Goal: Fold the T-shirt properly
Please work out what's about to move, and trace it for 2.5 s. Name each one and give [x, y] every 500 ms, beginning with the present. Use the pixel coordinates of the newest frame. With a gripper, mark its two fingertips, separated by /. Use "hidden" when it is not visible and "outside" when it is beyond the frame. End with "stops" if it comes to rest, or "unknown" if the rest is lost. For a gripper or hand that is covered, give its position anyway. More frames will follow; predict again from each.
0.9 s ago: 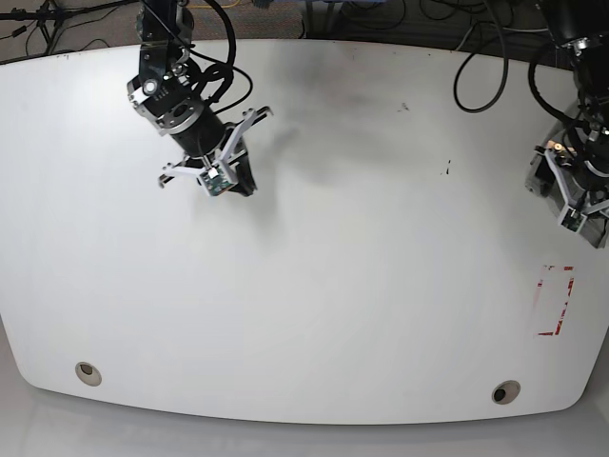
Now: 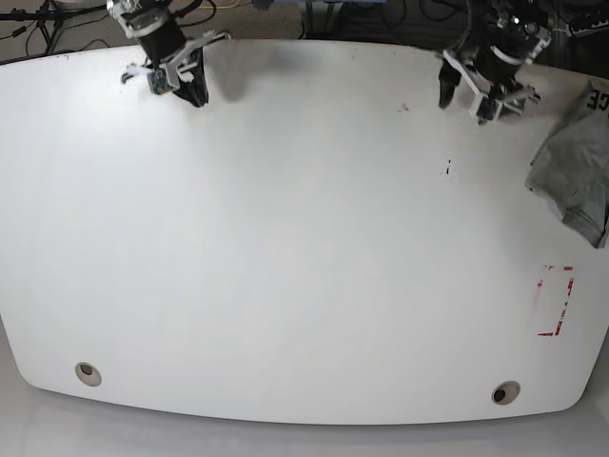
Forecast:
robot's left gripper: [476, 129]/[443, 115] [457, 17]/[425, 4] outside outside outside [447, 11]/[423, 9]
robot's right gripper: [200, 114]/[196, 115] [201, 34]/[198, 36] outside outside outside outside

